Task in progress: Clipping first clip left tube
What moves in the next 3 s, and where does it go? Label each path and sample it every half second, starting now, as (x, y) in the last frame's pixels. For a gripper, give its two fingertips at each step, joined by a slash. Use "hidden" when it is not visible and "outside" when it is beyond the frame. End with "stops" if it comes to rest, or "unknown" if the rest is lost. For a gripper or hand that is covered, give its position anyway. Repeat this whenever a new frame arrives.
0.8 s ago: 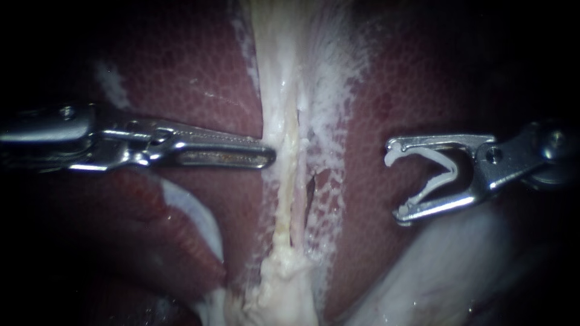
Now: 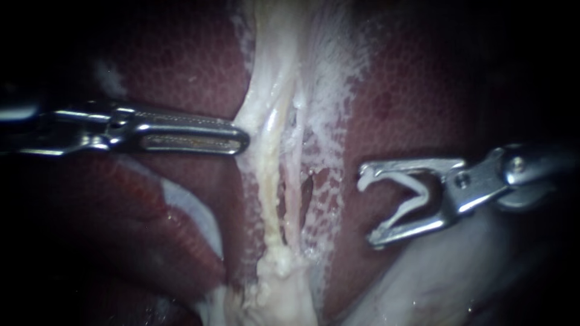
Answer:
white surgical clip: (394, 199) (318, 245) (304, 237) (280, 247) (264, 251) (262, 249) (259, 248)
yellowish-white tissue tube: (269, 170) (259, 170) stops
left gripper: (247, 142)/(246, 137) (232, 142)/(231, 137) (233, 146)/(232, 140) stops
right gripper: (361, 168)/(372, 245) (287, 218)/(294, 283) (275, 212)/(280, 274) (250, 224)/(255, 286) (237, 231)/(239, 288) (234, 234)/(237, 283) (229, 250)/(229, 264)

